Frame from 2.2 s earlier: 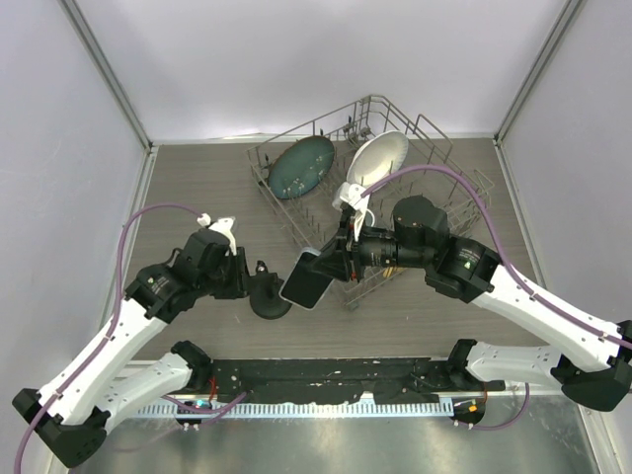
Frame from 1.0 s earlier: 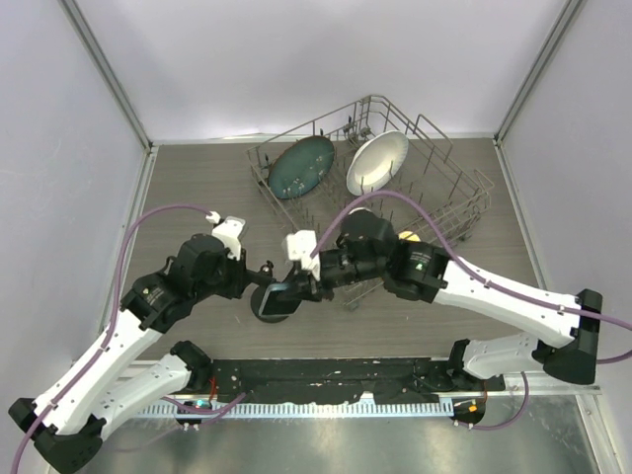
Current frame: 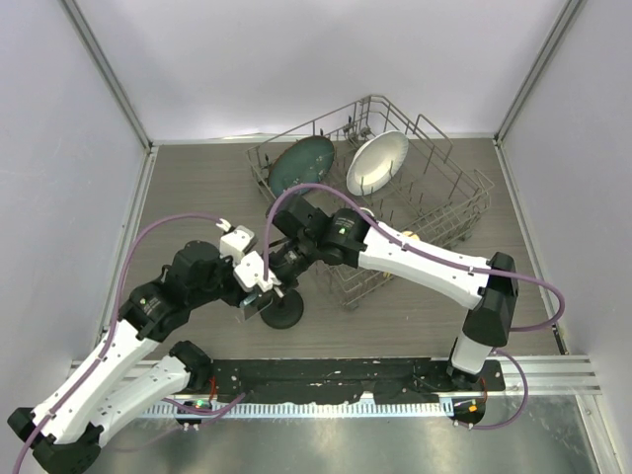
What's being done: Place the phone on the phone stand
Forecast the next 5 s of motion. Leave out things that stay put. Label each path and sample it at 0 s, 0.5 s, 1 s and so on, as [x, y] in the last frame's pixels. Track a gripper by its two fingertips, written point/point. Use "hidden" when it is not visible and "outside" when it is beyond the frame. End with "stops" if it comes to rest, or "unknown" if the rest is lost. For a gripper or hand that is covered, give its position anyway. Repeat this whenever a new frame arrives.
black phone in light blue case: [253, 301] [254, 301] [244, 299] [234, 296] [237, 301] [240, 305] [237, 296] [269, 282] [286, 297] [282, 300] [273, 295]
black round-base phone stand: [279, 302] [278, 298] [266, 293] [254, 287] [258, 288] [266, 292] stops
robot's left gripper: [254, 281]/[258, 284] [251, 278]/[255, 280] [228, 277]/[232, 278] [221, 275]/[225, 275] [239, 276]/[243, 277] [231, 273]/[249, 276] [202, 251]/[236, 250] [246, 265]/[268, 286] [281, 284]/[287, 301] [289, 306]/[290, 309] [283, 303]/[283, 306]
robot's right gripper: [252, 303]/[249, 299] [252, 298]/[249, 294] [247, 300]/[248, 292] [246, 297]/[248, 285] [252, 290]/[251, 278] [249, 292]/[245, 281] [235, 292]/[233, 288] [269, 271]/[269, 267] [294, 286]/[295, 283] [287, 282]/[287, 278] [280, 280]/[285, 253]

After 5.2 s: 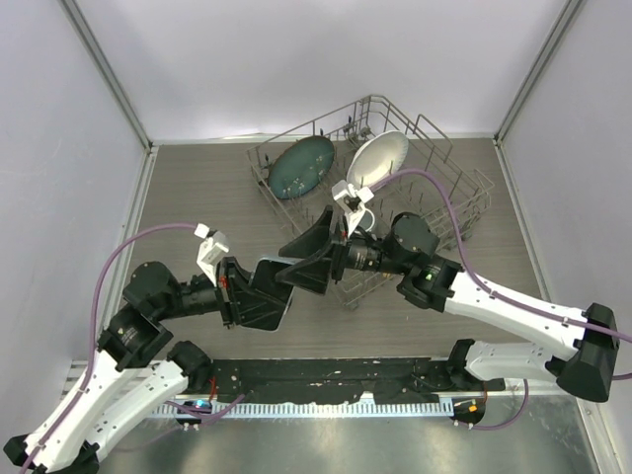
black phone in light blue case: [271, 293] [268, 289] [269, 289] [275, 288] [309, 274] [316, 274] [315, 277] [306, 282] [305, 278] stops
robot's left gripper: [285, 299]/[285, 302] [285, 294]/[285, 297] [286, 294]/[286, 297] [273, 276]/[283, 299] [228, 266]/[256, 267] [233, 276]/[256, 279] [241, 271]/[262, 278] [250, 279]/[254, 279] [243, 285]/[259, 287] [248, 280]/[258, 283] [251, 281]/[259, 284]
robot's right gripper: [277, 274]/[279, 251] [265, 271]/[264, 257] [261, 270]/[261, 261] [267, 263]/[268, 260] [307, 249]/[308, 246] [312, 253]/[313, 249] [310, 257]/[312, 252] [298, 262]/[299, 257] [287, 263]/[287, 259] [293, 260]/[294, 255] [288, 262]/[289, 257]

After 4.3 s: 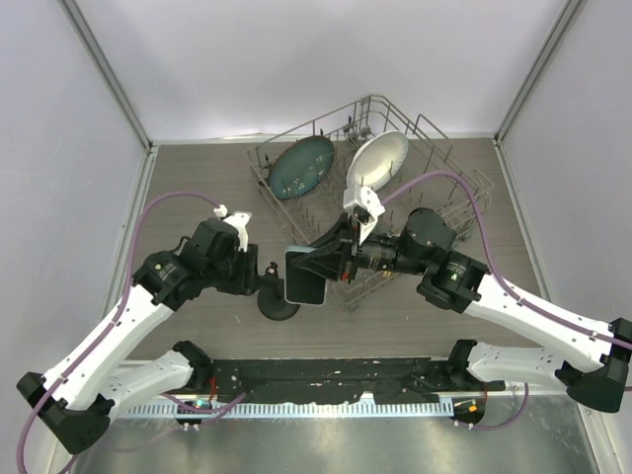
black phone in light blue case: [306, 276] [302, 278] [298, 279] [296, 280] [289, 282] [273, 287] [257, 291] [255, 295] stops
robot's left gripper: [245, 282]/[259, 284] [251, 281]/[258, 284] [251, 279]/[261, 282] [250, 278]/[257, 280] [251, 276]/[259, 279] [255, 274]/[256, 274] [261, 274]/[262, 274] [258, 278]/[259, 279] [256, 278]/[257, 278] stops
robot's right gripper: [293, 259]/[294, 255] [291, 261]/[292, 256] [284, 264]/[285, 260] [283, 265]/[283, 261] [282, 265]/[282, 261] [269, 276]/[268, 271] [245, 293]/[242, 289] [246, 288]/[243, 284] [245, 289]/[242, 285] [243, 297]/[240, 293] [243, 298]/[240, 294]

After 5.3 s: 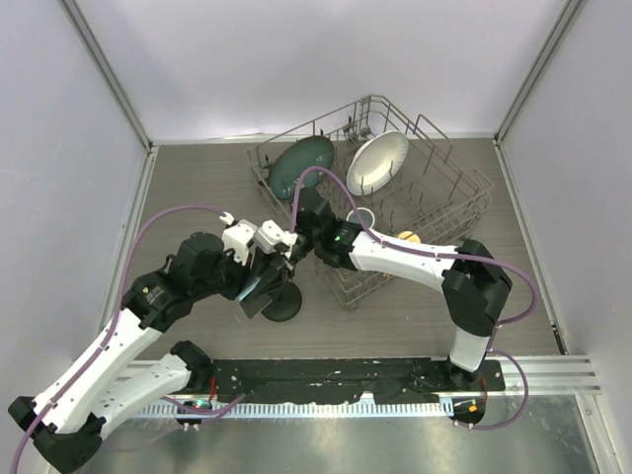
black phone in light blue case: [254, 297] [256, 299] [258, 291] [263, 276] [250, 280] hidden hidden [270, 243] [269, 244] [266, 247] [264, 248]
black round-base phone stand: [279, 296] [272, 293] [268, 289] [263, 285] [248, 299] hidden [276, 263] stops
robot's left gripper: [252, 279]/[254, 280] [248, 275]/[249, 276] [245, 270]/[246, 271] [242, 262]/[243, 263] [227, 268]/[228, 268] [216, 270]/[217, 270] [215, 269]/[219, 269] [218, 269]/[240, 269] [223, 269]/[244, 269] [219, 267]/[240, 267] [218, 267]/[241, 267]
robot's right gripper: [245, 298]/[242, 294] [248, 299]/[245, 295] [247, 293]/[245, 288] [270, 262]/[271, 255] [249, 265]/[251, 259] [243, 256]/[247, 250] [258, 237]/[262, 233] [268, 236]/[272, 233] [276, 231]/[279, 229] [265, 242]/[268, 239] [266, 245]/[276, 236]

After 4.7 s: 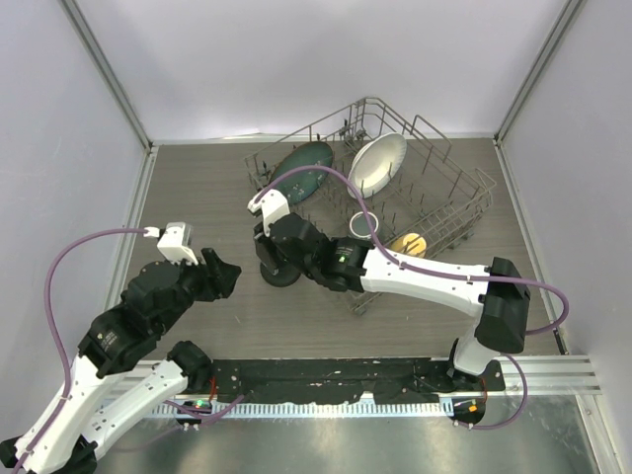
black phone in light blue case: [265, 248] [263, 248] [264, 251] [265, 252] [265, 252] [268, 251] [269, 246] [237, 230] [207, 226] [203, 233] [198, 233]
black round-base phone stand: [279, 263] [279, 263] [279, 264] [279, 264] [279, 264] [281, 263] [283, 259] [252, 243] [223, 239] [220, 247] [218, 248]
robot's left gripper: [219, 267]/[240, 267] [216, 267]/[248, 269] [233, 247]/[267, 248] [238, 243]/[273, 229] [258, 240]/[282, 225] [266, 237]/[282, 226] [265, 232]/[267, 231] [236, 222]/[238, 221] [200, 215]/[202, 213] [199, 226]/[200, 224] [185, 252]/[198, 218]
robot's right gripper: [267, 240]/[270, 237] [259, 253]/[277, 237] [310, 245]/[332, 227] [338, 264]/[360, 249] [370, 263]/[391, 247] [395, 268]/[415, 253] [397, 270]/[418, 255] [388, 270]/[409, 255] [375, 271]/[396, 256] [369, 272]/[390, 256] [362, 274]/[383, 258]

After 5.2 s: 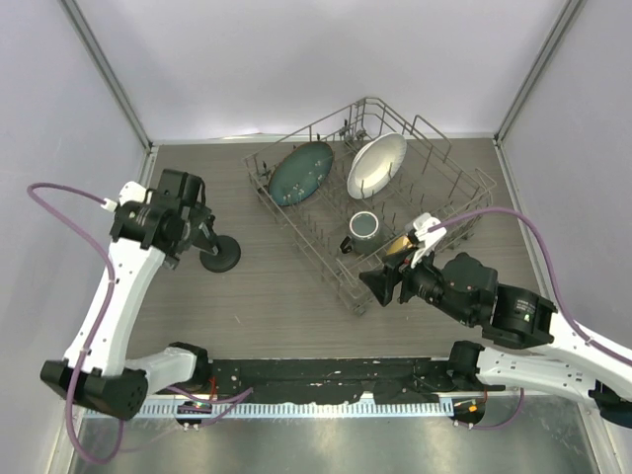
black phone in light blue case: [196, 233] [196, 233] [196, 233] [196, 233] [195, 233] [200, 225] [208, 219] [213, 219] stops
black round-base phone stand: [218, 248] [218, 248] [218, 248] [218, 248] [218, 247] [220, 242] [223, 237] stops
robot's left gripper: [174, 254]/[197, 219] [176, 248]/[210, 232] [145, 246]/[183, 245] [143, 254]/[182, 254] [144, 256]/[183, 255] [145, 258]/[184, 258] [151, 262]/[191, 250] [170, 242]/[212, 236] [192, 220]/[232, 220] [187, 213]/[227, 210] [191, 206]/[228, 204]
robot's right gripper: [360, 274]/[381, 258] [313, 280]/[330, 260] [222, 274]/[222, 274] [209, 271]/[209, 271] [212, 250]/[212, 250] [220, 241]/[220, 241] [231, 234]/[231, 234] [246, 251]/[246, 251] [235, 267]/[235, 267] stops

